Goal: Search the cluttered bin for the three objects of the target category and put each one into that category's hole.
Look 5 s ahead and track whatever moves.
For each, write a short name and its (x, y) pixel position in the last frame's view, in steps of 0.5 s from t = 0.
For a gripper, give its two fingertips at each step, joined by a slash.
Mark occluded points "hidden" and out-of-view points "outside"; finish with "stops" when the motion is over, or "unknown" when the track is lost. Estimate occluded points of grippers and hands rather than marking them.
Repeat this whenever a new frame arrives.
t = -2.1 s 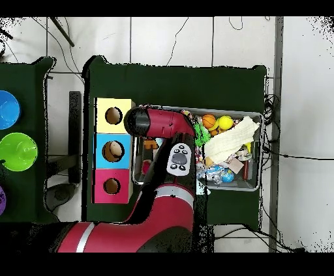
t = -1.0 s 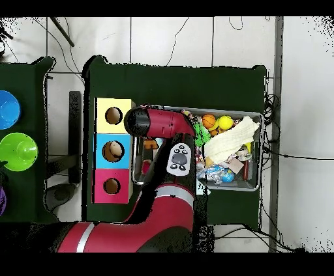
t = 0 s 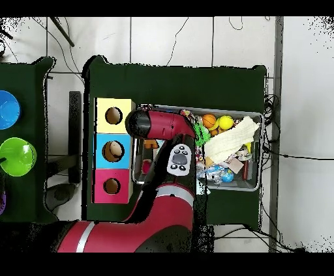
green plastic bowl: (17, 157) (17, 157) (17, 157) (18, 156) (19, 155) (19, 155) (19, 156) (19, 159) (20, 160) (23, 160) (21, 170)
gripper: (156, 114)/(162, 122) (156, 114)/(162, 122) (156, 113)/(162, 121) (157, 111)/(163, 119) (158, 108)/(164, 116) (161, 106)/(166, 114) (161, 106)/(167, 114) (160, 111)/(166, 119) (154, 123)/(160, 131) (149, 129)/(155, 137) (142, 134)/(148, 142)

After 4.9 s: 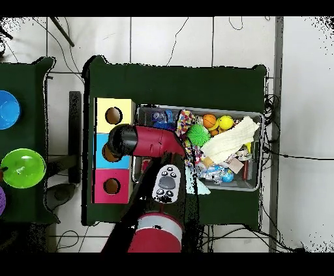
green plastic bowl: (23, 168) (12, 171) (1, 167) hidden hidden hidden hidden hidden hidden hidden hidden
gripper: (144, 133)/(150, 141) (139, 135)/(146, 144) (150, 134)/(156, 143) (169, 128)/(174, 137) (192, 124)/(196, 133) (195, 121)/(199, 130) (189, 114)/(193, 123) (176, 109)/(181, 119) (172, 105)/(177, 114) (169, 106)/(174, 115) (166, 107)/(171, 116)

